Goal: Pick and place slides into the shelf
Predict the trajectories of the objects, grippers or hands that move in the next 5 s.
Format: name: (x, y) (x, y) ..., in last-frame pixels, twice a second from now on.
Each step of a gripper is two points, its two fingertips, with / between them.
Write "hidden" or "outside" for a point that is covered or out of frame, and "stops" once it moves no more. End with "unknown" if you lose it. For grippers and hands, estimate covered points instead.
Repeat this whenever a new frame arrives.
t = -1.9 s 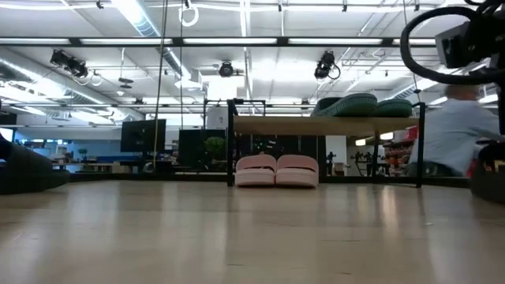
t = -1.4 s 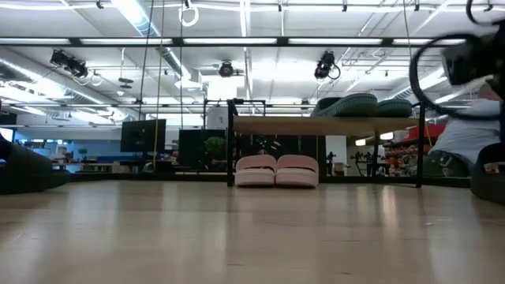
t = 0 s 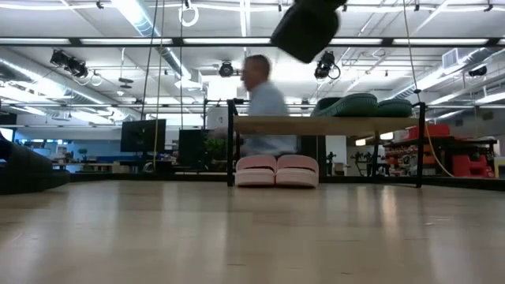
black slide sandal: (306, 30) (291, 75) (298, 100) (301, 103) stops
black slide sandal: (24, 171) (24, 171) (24, 171) (24, 171) (24, 171) (24, 171) (24, 171) (24, 171) (25, 170) (30, 165) (123, 101)
robot's left gripper: outside outside outside outside outside outside (110, 17)/(108, 14) (16, 116)/outside (5, 130)/outside (20, 136)/(7, 150) (100, 85)/(99, 86)
robot's right gripper: (306, 26)/(307, 26) (288, 78)/(289, 78) (306, 101)/(306, 100) (308, 107)/(309, 104) (305, 109)/(307, 103) (309, 87)/(313, 83) outside/(328, 12) outside outside/(388, 9) outside/(369, 7) outside/(361, 8)

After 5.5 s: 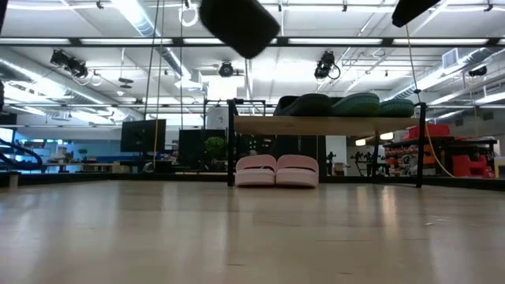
black slide sandal: (238, 22) (260, 87) (256, 98) (248, 91) (246, 94) (258, 99) (261, 103) (261, 103) (261, 103) stops
robot's left gripper: (237, 16)/(238, 17) (255, 81)/(255, 81) (254, 88)/(255, 88) (242, 80)/(242, 81) (247, 91)/(248, 92) (263, 85)/(268, 89) (264, 68)/(268, 74) (260, 71)/(261, 71) (266, 98)/(266, 98) (264, 109)/(265, 109) (270, 107)/(271, 106)
robot's right gripper: (394, 21)/(395, 25) (410, 12)/(408, 18) (412, 12)/(410, 17) (412, 12)/(410, 17) (411, 12)/(410, 17) (411, 12)/(410, 17) (413, 10)/(412, 16) outside/(449, 3) outside outside outside

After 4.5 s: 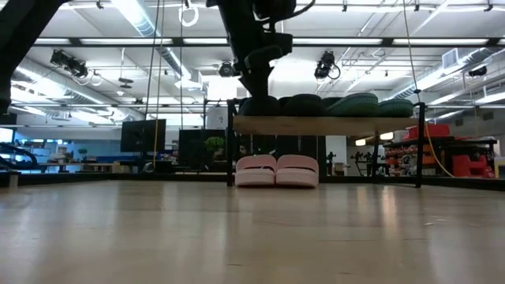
robot's left gripper: (264, 109)/(265, 109) (270, 107)/(271, 106) (237, 58)/(237, 57) outside outside outside outside (113, 29)/(111, 26) (113, 34)/(110, 31) stops
robot's right gripper: outside outside outside outside outside outside outside (411, 21)/(409, 24) (411, 34)/(409, 36) (407, 49)/(405, 51) (408, 61)/(406, 63)

